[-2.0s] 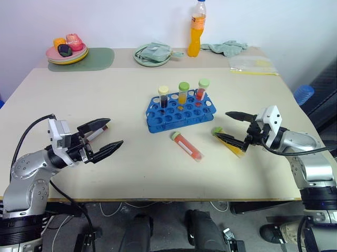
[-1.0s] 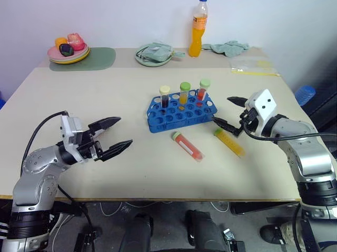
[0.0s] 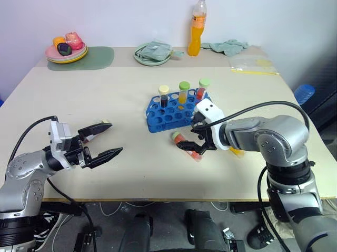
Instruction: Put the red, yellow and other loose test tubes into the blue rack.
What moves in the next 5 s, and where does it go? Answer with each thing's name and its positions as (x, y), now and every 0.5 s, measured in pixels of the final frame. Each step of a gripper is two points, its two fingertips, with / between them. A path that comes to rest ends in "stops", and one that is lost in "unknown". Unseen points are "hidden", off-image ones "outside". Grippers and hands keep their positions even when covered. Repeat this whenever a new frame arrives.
red liquid test tube: (187, 146) (186, 146) (186, 146) (185, 146) (185, 148) (191, 106) (208, 83) (206, 90) (207, 92) (205, 94) (204, 94)
left gripper: (113, 124)/(123, 148) (113, 126)/(125, 150) (114, 127)/(125, 152) (113, 129)/(125, 154) (112, 130)/(124, 154) (110, 124)/(122, 148) (111, 116)/(123, 140) (112, 117)/(125, 140) (115, 115)/(127, 139) (115, 114)/(127, 137) (112, 115)/(124, 139)
right gripper: (190, 130)/(176, 145) (191, 133)/(176, 147) (192, 138)/(178, 151) (188, 140)/(179, 149) (186, 145)/(180, 150) (194, 106)/(185, 108) (214, 83)/(202, 83) (212, 89)/(201, 88) (212, 90)/(202, 90) (210, 91)/(200, 91) (209, 92)/(199, 92)

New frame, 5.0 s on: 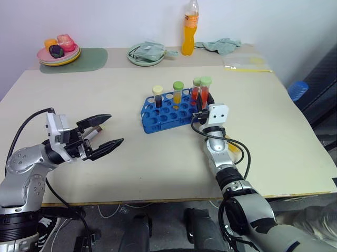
red liquid test tube: (204, 94) (203, 94) (203, 94) (203, 98) (203, 101) (204, 103) stops
yellow liquid test tube: (225, 140) (225, 140) (225, 140) (225, 140) (225, 140) (225, 140) (226, 140) (226, 140) (221, 141) (206, 124) (186, 98)
left gripper: (112, 115)/(124, 139) (111, 115)/(124, 139) (111, 115)/(124, 138) (113, 116)/(125, 140) (114, 118)/(126, 141) (117, 120)/(128, 143) (121, 125)/(132, 148) (123, 127)/(135, 150) (122, 127)/(134, 150) (120, 125)/(133, 148) (118, 122)/(131, 145)
right gripper: (209, 92)/(199, 92) (208, 92)/(198, 92) (214, 92)/(191, 96) (221, 97)/(200, 104) (228, 103)/(209, 112) (229, 108)/(212, 122) (235, 125)/(218, 138) (235, 138)/(219, 151) (224, 139)/(213, 148) (209, 125)/(200, 128) (191, 99)/(179, 102)

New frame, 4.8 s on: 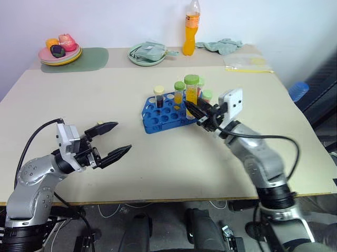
yellow liquid test tube: (192, 97) (178, 101) (182, 100) (180, 99) (180, 99) (180, 99) (180, 98) (183, 96) (186, 98) (186, 102) (185, 108)
left gripper: (118, 123)/(132, 145) (116, 121)/(129, 143) (116, 121)/(129, 143) (115, 121)/(128, 143) (115, 119)/(128, 142) (113, 122)/(125, 145) (112, 123)/(125, 145) (112, 122)/(126, 144) (114, 118)/(128, 140) (114, 118)/(128, 140) (112, 119)/(126, 140)
right gripper: (197, 98)/(184, 100) (182, 101)/(172, 103) (186, 98)/(176, 101) (184, 97)/(173, 102) (190, 98)/(170, 107) (189, 92)/(171, 97) (186, 92)/(173, 95) (188, 91)/(177, 94) (191, 94)/(180, 95) (193, 99)/(180, 103) (195, 105)/(179, 116)

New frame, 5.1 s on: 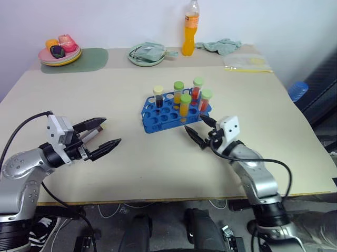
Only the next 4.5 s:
dark liquid test tube: (90, 135) (90, 135) (90, 135) (88, 134) (91, 111) (133, 78) (146, 88) (160, 99) (167, 107) (167, 112)
left gripper: (106, 119)/(122, 139) (96, 121)/(109, 138) (87, 124)/(97, 138) (87, 132)/(94, 140) (93, 111)/(96, 117) (132, 78)/(142, 83) (144, 89)/(154, 93) (156, 100)/(166, 104) (157, 108)/(168, 114) (127, 118)/(139, 134)
right gripper: (200, 115)/(184, 125) (189, 119)/(179, 137) (179, 123)/(174, 149) (175, 123)/(172, 152) (174, 122)/(170, 151) (185, 117)/(180, 142) (189, 114)/(182, 139) (193, 112)/(184, 137) (195, 111)/(186, 135) (198, 115)/(188, 140)

